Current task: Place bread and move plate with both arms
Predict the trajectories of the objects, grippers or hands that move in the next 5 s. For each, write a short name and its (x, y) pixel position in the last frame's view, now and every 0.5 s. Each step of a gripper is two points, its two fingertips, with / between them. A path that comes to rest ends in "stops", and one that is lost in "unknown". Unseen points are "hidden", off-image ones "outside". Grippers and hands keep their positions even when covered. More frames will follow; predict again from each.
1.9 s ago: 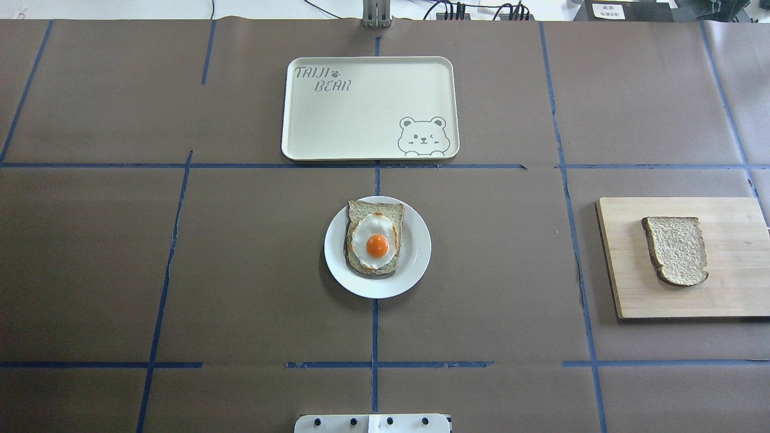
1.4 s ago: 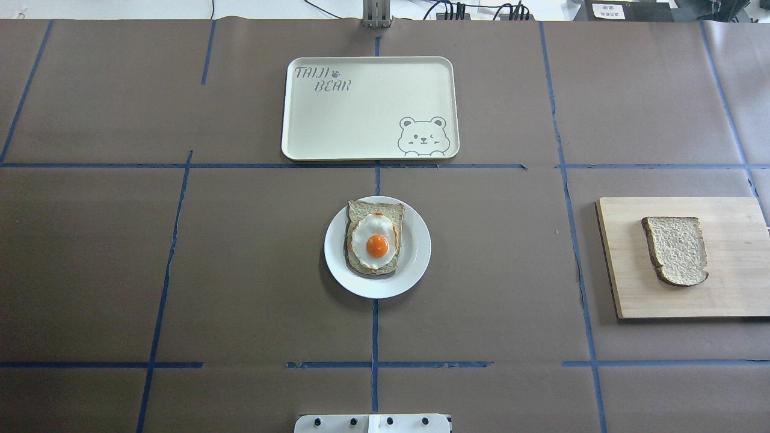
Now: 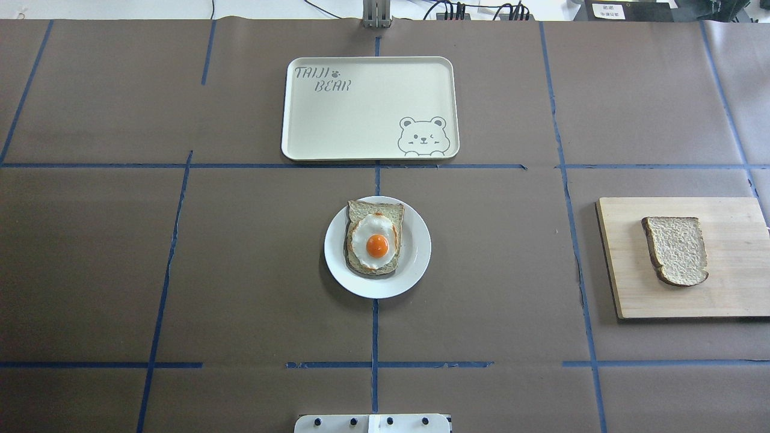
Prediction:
robot's right gripper: outside outside outside (733, 207)/outside (698, 228)/(740, 236) (692, 245)/(730, 252) (695, 248)/(731, 254) (694, 248)/(727, 253) (694, 249)/(722, 254) (703, 251)/(710, 252) (707, 249)/(709, 249)

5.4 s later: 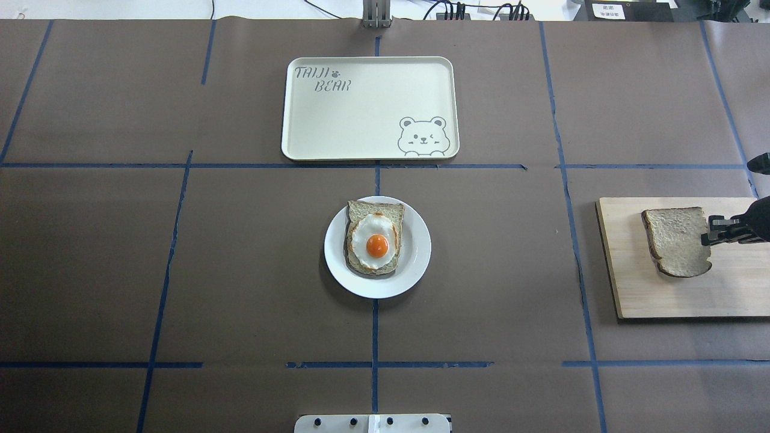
plain bread slice: (677, 242) (685, 210) (690, 183) (657, 157) (565, 140) (448, 170) (391, 209) (374, 237) stops
robot's left gripper: outside outside outside/(6, 141) (94, 150)/(133, 138) (151, 162)/(190, 148) (196, 175)/(236, 161) (211, 183)/(251, 170) (213, 184)/(253, 172) (214, 186)/(254, 173) (237, 199)/(277, 189) (268, 214)/(301, 203)
robot's right gripper: (705, 240)/(706, 240) (713, 208)/(715, 208) (721, 181)/(722, 181) (706, 158)/(707, 159) (592, 135)/(593, 136) (465, 172)/(466, 173) (408, 208)/(409, 208) (398, 240)/(399, 240) (397, 238)/(401, 239) (397, 194)/(436, 203) (461, 138)/(504, 153)

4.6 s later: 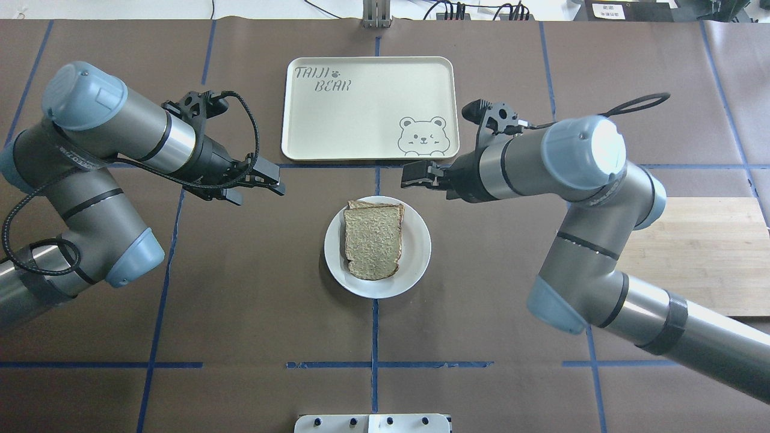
plain bread slice: (373, 242) (373, 242) (373, 242) (373, 242) (373, 242) (373, 242) (382, 241) (391, 234) (387, 193) (371, 113) (356, 88)
round white plate: (378, 247) (378, 247) (378, 247) (378, 247) (378, 247) (378, 247) (385, 247) (391, 242) (389, 202) (379, 124) (363, 98)
bread slice with fried egg: (374, 238) (374, 238) (374, 238) (374, 238) (374, 238) (374, 238) (381, 238) (389, 232) (384, 194) (370, 118) (355, 94)
robot's left gripper: (243, 202)/(282, 192) (273, 218)/(305, 206) (303, 240)/(323, 231) (322, 255)/(337, 248) (327, 258)/(341, 252) (334, 261)/(346, 256) (345, 259)/(349, 257) (355, 251)/(356, 250) (355, 217)/(356, 216) (357, 145)/(357, 143) (348, 116)/(348, 114)
robot's right gripper: (406, 183)/(447, 193) (471, 136)/(515, 149) (516, 138)/(565, 141) (526, 143)/(576, 144) (532, 146)/(581, 147) (532, 147)/(582, 148) (534, 148)/(583, 150) (551, 151)/(601, 150) (611, 154)/(660, 146) (697, 161)/(745, 147) (732, 160)/outside

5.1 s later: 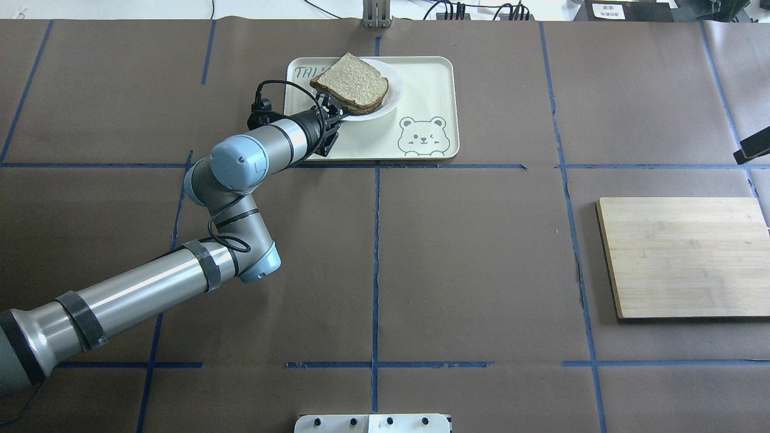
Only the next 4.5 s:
robot's left gripper: (345, 117)/(345, 115) (341, 132)/(347, 109) (262, 128)/(279, 89) (134, 123)/(171, 95) outside/(29, 104) outside outside stops
robot's right gripper: (738, 159)/outside (748, 153)/outside (761, 150)/outside outside outside outside stops

